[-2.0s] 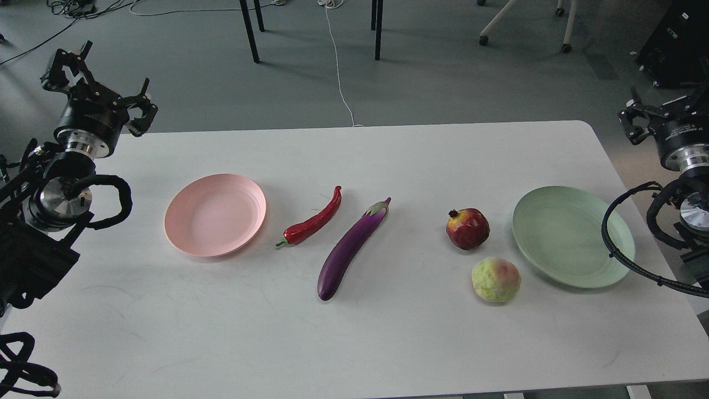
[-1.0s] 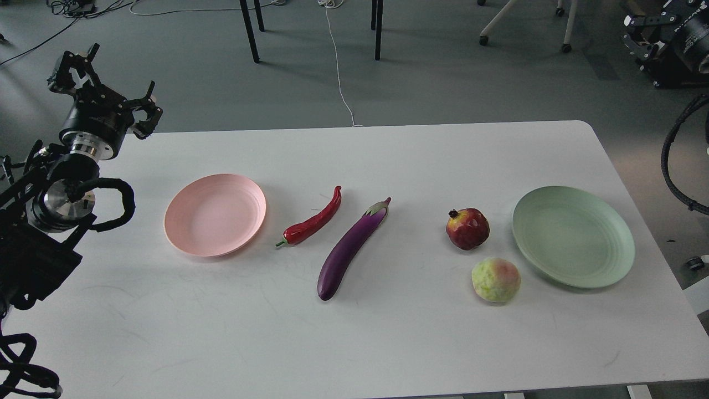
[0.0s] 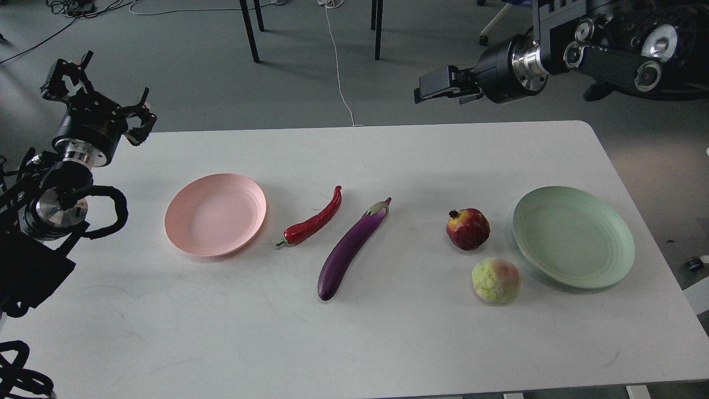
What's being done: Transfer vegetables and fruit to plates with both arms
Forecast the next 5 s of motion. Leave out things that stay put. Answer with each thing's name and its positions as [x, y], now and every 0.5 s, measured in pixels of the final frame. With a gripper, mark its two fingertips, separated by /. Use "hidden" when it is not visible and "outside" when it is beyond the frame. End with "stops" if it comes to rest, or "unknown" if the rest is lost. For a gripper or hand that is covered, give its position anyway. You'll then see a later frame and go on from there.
dark red pomegranate: [468, 228] [468, 228] [468, 230] [506, 183] [562, 199] [587, 222] [581, 217] hidden [579, 214] stops
green-pink peach: [496, 280] [496, 280] [496, 280] [496, 280] [496, 280] [496, 280] [496, 280] [494, 283] [506, 242] [576, 247] [567, 256]
robot's left gripper: [93, 53]/[147, 85] [93, 53]/[147, 86] [91, 53]/[144, 86] [81, 50]/[136, 83] [74, 46]/[130, 80] [73, 47]/[129, 81] [55, 42]/[113, 77] [33, 39]/[93, 75] [26, 41]/[86, 76] [31, 42]/[91, 77] [34, 35]/[94, 72]
robot's right gripper: [424, 101]/[465, 101] [433, 217]/[467, 199] [452, 237]/[478, 220] [476, 182]/[498, 170] [568, 217]/[600, 210] [564, 210]/[606, 200] [475, 234]/[509, 214] [481, 289]/[506, 268] [493, 255]/[511, 240] [567, 255]/[588, 241] [552, 253]/[588, 232]

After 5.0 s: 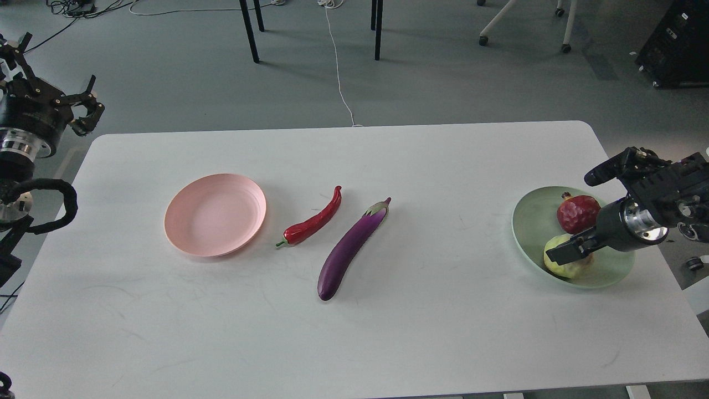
purple eggplant: [350, 248] [350, 248] [350, 248] [350, 248] [351, 249] [349, 247] [297, 205] [229, 207] [213, 204] [219, 206] [219, 205]
robot's left gripper: [34, 35]/[93, 72] outside/[139, 29] [310, 70]/[290, 98] [364, 207]/[335, 185] [372, 264]/[352, 235] [360, 260]/[353, 251] [300, 212]/[293, 205] [220, 216]/[202, 206] [245, 210]/[219, 195] [349, 189]/[325, 168] [337, 237]/[322, 219]
robot's right gripper: [553, 254]/[589, 233] [532, 76]/[568, 86] [658, 0]/[644, 50] outside/[696, 59] outside/[687, 97] outside/[686, 97] outside/[689, 93] outside/[691, 93] outside/[700, 95] outside outside/[706, 110]

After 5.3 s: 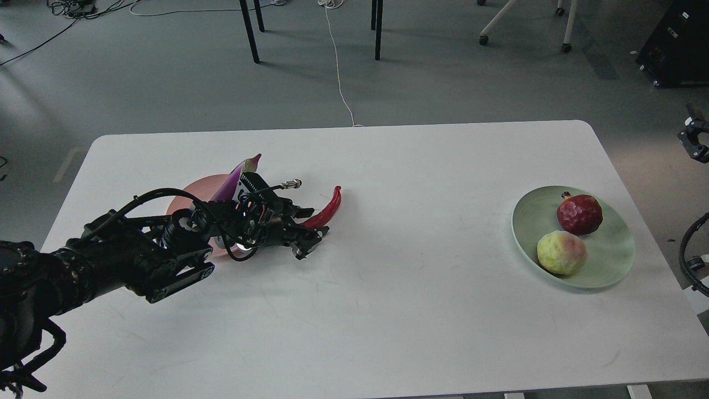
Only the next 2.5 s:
red chili pepper: [314, 222] [293, 222] [266, 222] [239, 222] stops
robot's left gripper: [326, 232]/[318, 224] [309, 221]/[306, 218] [250, 205]/[240, 197] [253, 219]/[228, 198] [238, 73]/[220, 99] [213, 31]/[231, 76]
robot's right gripper: outside/[694, 107] outside/[696, 106] outside/[697, 104] outside/[700, 101] outside/[703, 67] outside/[675, 30]

